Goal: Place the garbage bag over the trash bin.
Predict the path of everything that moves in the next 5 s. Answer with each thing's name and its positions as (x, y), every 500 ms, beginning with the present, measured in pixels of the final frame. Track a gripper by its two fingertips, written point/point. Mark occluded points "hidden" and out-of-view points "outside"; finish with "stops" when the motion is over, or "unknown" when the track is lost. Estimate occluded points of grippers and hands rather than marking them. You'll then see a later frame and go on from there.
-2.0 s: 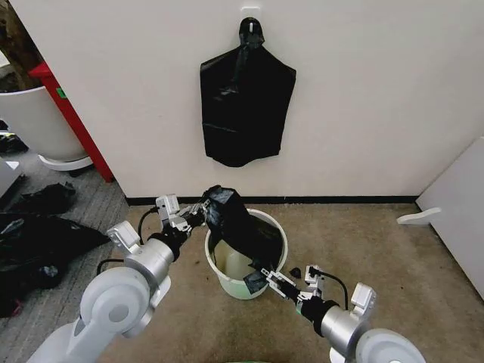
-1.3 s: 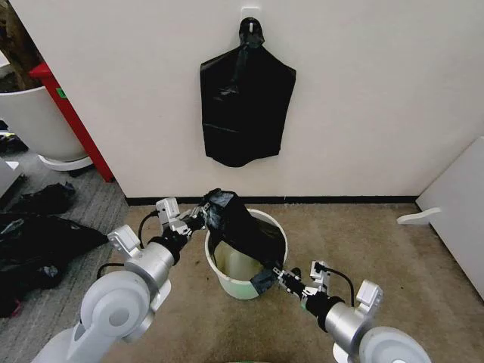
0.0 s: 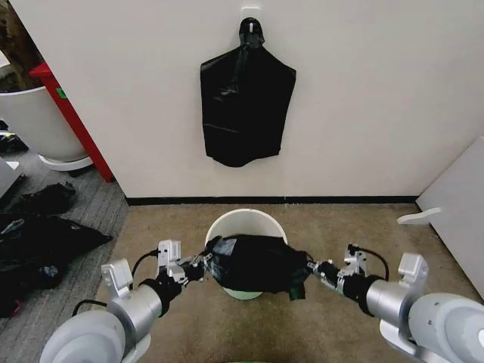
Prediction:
crumpled black garbage bag: (257, 264) (253, 268) (248, 272) (249, 272) (252, 271) (254, 269) (256, 268) (252, 268) stops
robot's left gripper: (214, 251)/(214, 251) (202, 273)/(202, 273) (196, 256)/(196, 256) (194, 253)/(194, 253) (191, 254)/(197, 254) (185, 265)/(206, 266) (186, 274)/(212, 276) (172, 269)/(197, 272) (181, 260)/(197, 276) (181, 225)/(204, 231) (168, 230)/(197, 227)
robot's right gripper: (302, 263)/(302, 263) (296, 278)/(296, 278) (297, 275)/(297, 274) (300, 272)/(300, 272) (302, 273)/(292, 267) (309, 279)/(287, 264) (304, 284)/(282, 268) (303, 288)/(284, 268) (303, 288)/(284, 268) (311, 267)/(290, 251) (321, 213)/(295, 216)

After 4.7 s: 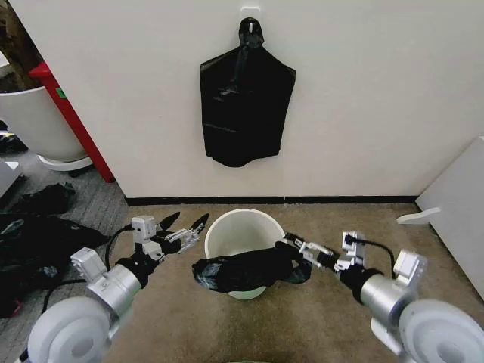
crumpled black garbage bag: (252, 268) (252, 268) (252, 268) (252, 268) (252, 268) (252, 268) (251, 268) (250, 268) (242, 259) (240, 242) (238, 230)
pale green trash bin: (247, 253) (247, 253) (247, 253) (247, 253) (247, 253) (247, 253) (246, 252) (244, 251) (245, 239) (250, 224) (256, 222)
robot's left gripper: (179, 214)/(205, 216) (160, 246)/(189, 239) (143, 273)/(173, 259) (136, 279)/(166, 262) (140, 277)/(169, 260) (143, 271)/(172, 254) (145, 267)/(173, 250) (146, 264)/(174, 248) (145, 256)/(172, 240) (143, 249)/(168, 232) (134, 238)/(160, 222)
robot's right gripper: (318, 246)/(294, 236) (318, 195)/(294, 203) (277, 194)/(259, 210) (256, 205)/(243, 223) (253, 203)/(240, 220) (255, 209)/(245, 224) (252, 218)/(249, 223) (250, 220)/(250, 220) (260, 214)/(260, 214) (269, 205)/(269, 205) (286, 203)/(286, 203)

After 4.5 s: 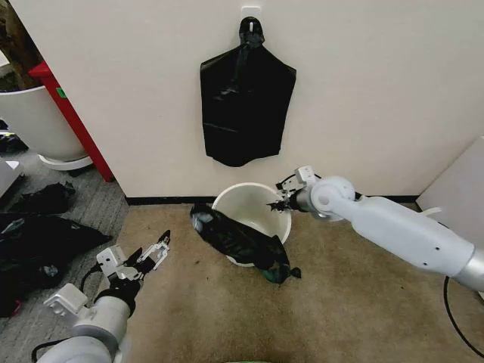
crumpled black garbage bag: (240, 242) (238, 230) (235, 224) (229, 229) (227, 236) (229, 238) (230, 240) stops
pale green trash bin: (250, 224) (256, 222) (258, 226) (253, 235) (250, 242) (252, 245) stops
robot's left gripper: (143, 249)/(168, 232) (134, 238)/(160, 222) (143, 226)/(169, 213) (147, 212)/(175, 201) (147, 212)/(175, 202) (146, 216)/(175, 205) (146, 215)/(174, 205) (146, 216)/(174, 205) (143, 217)/(170, 206) (131, 223)/(159, 213) (127, 225)/(156, 214)
robot's right gripper: (269, 205)/(269, 205) (286, 203)/(286, 203) (292, 225)/(291, 225) (284, 240)/(284, 240) (284, 247)/(283, 247) (284, 249)/(284, 249) (288, 252)/(282, 248) (301, 250)/(281, 239) (319, 225)/(289, 217) (267, 219)/(238, 219) (240, 228)/(210, 231)

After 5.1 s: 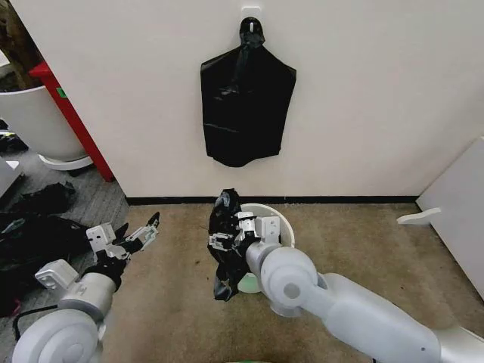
robot's left gripper: (127, 224)/(156, 214) (127, 225)/(155, 214) (130, 224)/(158, 213) (154, 221)/(184, 217) (177, 226)/(206, 228) (188, 227)/(217, 229) (199, 225)/(227, 227) (205, 231)/(232, 232) (206, 235)/(233, 235) (208, 237)/(235, 237) (210, 238)/(235, 238)
robot's right gripper: (240, 229)/(212, 231) (236, 230)/(224, 231) (237, 229)/(237, 229) (244, 225)/(244, 225) stops

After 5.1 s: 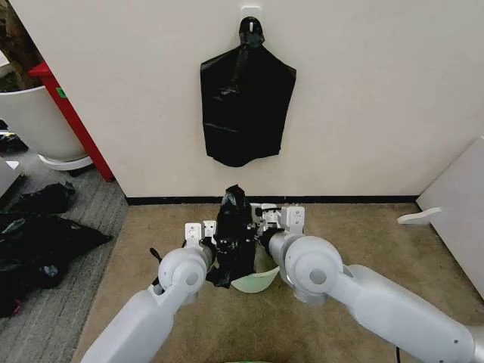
crumpled black garbage bag: (234, 238) (233, 237) (236, 236) (237, 228) (238, 217) (239, 205) (239, 197) (231, 197) (218, 198) (214, 198) (215, 200)
pale green trash bin: (253, 247) (253, 247) (254, 248) (249, 239) (242, 222) (234, 205) (225, 200) (219, 200) (208, 197) (205, 199) (208, 202)
robot's left gripper: (211, 239)/(234, 238) (219, 241)/(227, 241) (222, 242)/(222, 241) (218, 218)/(218, 218) (202, 198)/(202, 198) (196, 200)/(196, 200) (188, 194)/(189, 194) (183, 194)/(183, 194) (171, 194)/(172, 194) (166, 196)/(166, 196) (170, 192)/(170, 192)
robot's right gripper: (246, 223)/(246, 223) (248, 224)/(248, 224) (251, 222)/(251, 222) (260, 206)/(260, 206) (271, 192)/(270, 192) (290, 189)/(290, 189) (305, 193)/(305, 193) (299, 192)/(296, 192) (306, 198)/(286, 200) (292, 182)/(263, 207) (279, 159)/(251, 185)

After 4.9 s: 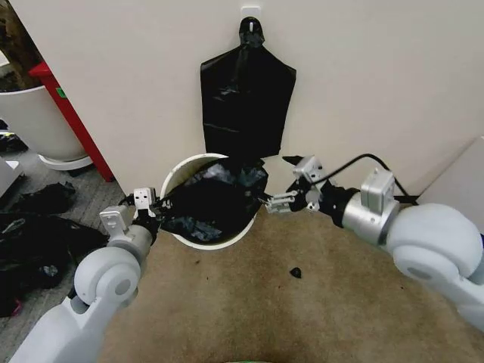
crumpled black garbage bag: (215, 200) (214, 203) (214, 205) (213, 208) (214, 208) (217, 205) (215, 198) (209, 191) (202, 186) stops
pale green trash bin: (208, 201) (209, 204) (209, 206) (209, 209) (212, 217) (221, 221) (219, 216) (214, 209) (208, 202) stops
robot's left gripper: (170, 192)/(170, 192) (172, 191)/(172, 191) (169, 191)/(169, 191) (170, 193)/(171, 193) (171, 195)/(171, 195) (183, 195)/(183, 195) (181, 190)/(182, 190) (172, 192)/(172, 192) (166, 190)/(167, 190) (169, 189)/(169, 189) (170, 186)/(171, 186)
robot's right gripper: (281, 160)/(254, 188) (258, 162)/(236, 197) (238, 170)/(225, 195) (237, 176)/(235, 179) (237, 157)/(237, 157) (245, 141)/(245, 142) (260, 160)/(260, 160) (295, 138)/(284, 146) (259, 165)/(227, 172) (245, 174)/(219, 183) (248, 172)/(229, 178)

